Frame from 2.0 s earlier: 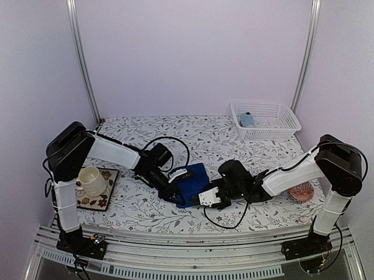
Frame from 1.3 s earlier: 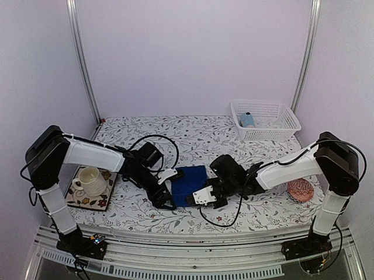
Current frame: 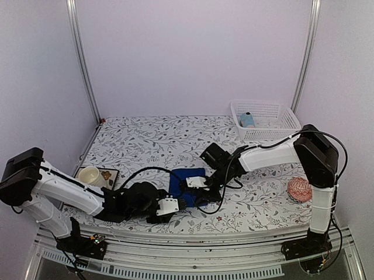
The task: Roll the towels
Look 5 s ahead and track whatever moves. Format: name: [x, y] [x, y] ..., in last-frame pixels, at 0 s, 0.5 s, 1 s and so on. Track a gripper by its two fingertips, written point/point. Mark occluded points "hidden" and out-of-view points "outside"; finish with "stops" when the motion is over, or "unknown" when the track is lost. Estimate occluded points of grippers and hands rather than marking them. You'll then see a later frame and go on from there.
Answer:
robot's left gripper: [171, 196]/[173, 213] [172, 191]/[174, 207] [175, 192]/[177, 209] [176, 191]/[178, 208] [178, 199]/[179, 203] [181, 200]/[181, 203] [185, 198]/[185, 201] [184, 199]/[184, 201] [184, 198]/[184, 199] [183, 197]/[183, 198] [182, 195]/[183, 198]
robot's right gripper: [195, 205]/[194, 202] [195, 204]/[194, 201] [195, 204]/[194, 201] [195, 204]/[194, 201] [196, 205]/[194, 199] [207, 198]/[205, 185] [215, 195]/[212, 180] [210, 200]/[206, 184] [206, 204]/[201, 190] [200, 196]/[198, 187] [199, 195]/[198, 190]

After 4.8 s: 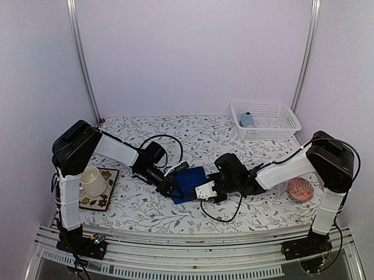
dark blue towel: [190, 185] [191, 185] [197, 185] [200, 186] [202, 187] [203, 187] [204, 187] [205, 187] [205, 186] [206, 184] [206, 183]
robot's left gripper: [183, 196]/[183, 198] [182, 194]/[182, 200] [188, 192]/[189, 200] [167, 184]/[175, 200] [171, 175]/[178, 197] [185, 177]/[187, 201] [188, 184]/[188, 203] [191, 190]/[190, 197] [193, 193]/[193, 195] [194, 189]/[194, 191] [195, 186]/[195, 187]
robot's right gripper: [199, 194]/[198, 190] [201, 196]/[200, 192] [207, 200]/[206, 196] [205, 199]/[205, 196] [208, 199]/[208, 196] [210, 197]/[210, 195] [210, 196]/[210, 194] [210, 196]/[211, 193] [215, 194]/[217, 184] [222, 192]/[223, 175] [218, 200]/[216, 181]

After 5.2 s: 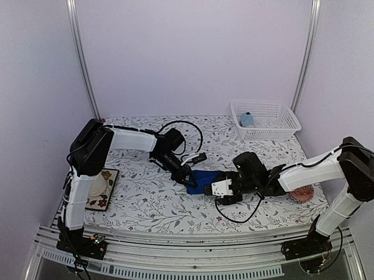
robot's left gripper: [196, 186]/[196, 186] [195, 186]/[195, 186] [194, 185]/[195, 187] [182, 181]/[185, 191] [174, 169]/[180, 187] [188, 172]/[190, 193] [192, 176]/[193, 195] [198, 180]/[199, 189] [201, 185]/[201, 187] [200, 182]/[200, 183] [200, 180]/[201, 181]
robot's right gripper: [215, 200]/[213, 182] [212, 194]/[211, 181] [211, 188]/[211, 183] [211, 188]/[211, 184] [211, 192]/[211, 187] [210, 191]/[210, 187] [210, 189]/[210, 186] [210, 189]/[210, 185] [217, 188]/[220, 173] [227, 167]/[237, 152] [225, 158]/[241, 155]

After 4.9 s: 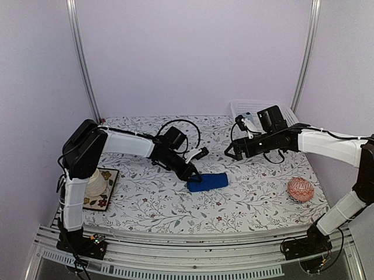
dark blue towel: [207, 182] [212, 180] [215, 178] [217, 177] [218, 176] [218, 176] [217, 175] [216, 174] [216, 171] [214, 147] [234, 111]
robot's left gripper: [200, 180]/[200, 181] [204, 181]/[205, 182] [210, 180]/[211, 180] [212, 181]/[214, 180] [210, 181]/[211, 180] [211, 180]/[212, 179] [212, 180]/[213, 179] [212, 179]/[212, 178] [210, 181]/[214, 175] [184, 173]/[197, 160] [165, 163]/[180, 153]
robot's right gripper: [225, 153]/[241, 149] [222, 175]/[236, 181] [218, 175]/[231, 186] [217, 168]/[227, 182] [213, 166]/[222, 180] [210, 167]/[220, 179] [212, 169]/[219, 178] [211, 169]/[217, 177] [214, 173]/[215, 174] [212, 146]/[213, 148] [236, 102]/[237, 103]

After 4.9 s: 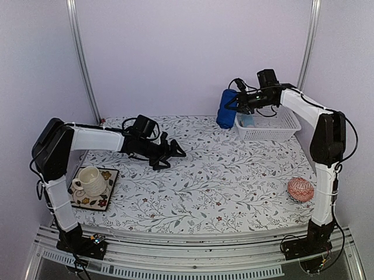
dark blue towel: [227, 109] [253, 115] [261, 113] [265, 122] [267, 129] [263, 133] [256, 134] [259, 129] [260, 133] [262, 138] [263, 141]
white plastic basket: [265, 120] [265, 120] [265, 120] [266, 124] [267, 130] [268, 137] [267, 140] stops
light blue rolled towel: [247, 122] [247, 122] [247, 122] [248, 125] [248, 132] [247, 138] [246, 142] stops
robot's left gripper: [170, 165]/[185, 155] [158, 160]/[174, 152] [155, 155]/[170, 147] [156, 153]/[171, 145] [159, 145]/[173, 136] [159, 147]/[172, 137] [160, 146]/[173, 136] [161, 146]/[174, 135] [162, 146]/[173, 135] [160, 147]/[171, 136] [160, 151]/[171, 140]
robot's right gripper: [226, 108]/[227, 109] [251, 115]/[253, 116] [260, 110]/[262, 111] [263, 123]/[265, 124] [267, 126]/[269, 127] [264, 133]/[266, 134] [252, 123]/[253, 124] [253, 127]/[253, 128] [258, 132]/[258, 134] [261, 138]/[261, 139] [259, 138]/[262, 144]

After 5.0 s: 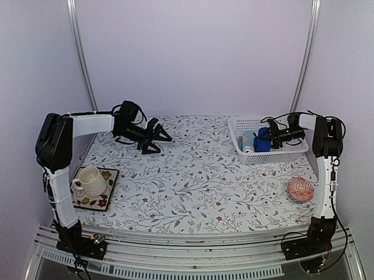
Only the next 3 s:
robot's left gripper: [160, 151]/[171, 140] [160, 151]/[170, 140] [160, 151]/[170, 140] [160, 151]/[170, 140] [156, 135]/[169, 128] [130, 105]/[148, 106] [108, 116]/[126, 120]
robot's right gripper: [259, 138]/[262, 144] [261, 139]/[266, 145] [258, 141]/[266, 145] [261, 132]/[271, 135] [264, 124]/[279, 125] [277, 114]/[295, 114] [295, 120]/[315, 118]

